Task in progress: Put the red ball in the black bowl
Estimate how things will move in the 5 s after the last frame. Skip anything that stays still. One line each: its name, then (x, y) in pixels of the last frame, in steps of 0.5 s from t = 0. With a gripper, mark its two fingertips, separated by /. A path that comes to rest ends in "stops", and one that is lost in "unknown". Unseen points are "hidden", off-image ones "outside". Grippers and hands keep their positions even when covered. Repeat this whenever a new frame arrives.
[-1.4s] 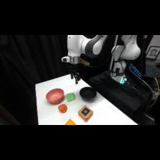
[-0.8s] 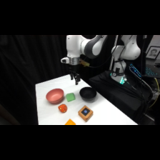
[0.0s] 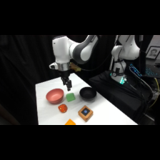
red spotted ball: (63, 108) (63, 108) (63, 108) (63, 108) (63, 108) (62, 108) (61, 107) (60, 101) (62, 96) (68, 92) (74, 89)
gripper: (65, 84)/(69, 90) (61, 90)/(65, 97) (61, 97)/(65, 104) (60, 102)/(64, 109) (60, 105)/(64, 112) (61, 108)/(63, 111) (61, 108)/(61, 109) (59, 103)/(59, 103) (61, 97)/(61, 98) (67, 92)/(67, 93) (73, 89)/(74, 89)

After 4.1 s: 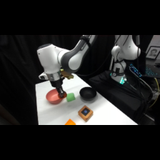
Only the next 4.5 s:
red spotted ball: (62, 95) (69, 92) (75, 89) (81, 86) (84, 87) (86, 89) (86, 92) (87, 94) stops
gripper: (62, 96)/(62, 97) (68, 92)/(68, 92) (74, 88)/(75, 89) (79, 87)/(80, 87) (83, 88)/(83, 88) (85, 89)/(85, 90) (85, 92)/(86, 93) (84, 92)/(88, 95) (83, 89)/(89, 94) (82, 84)/(87, 89)

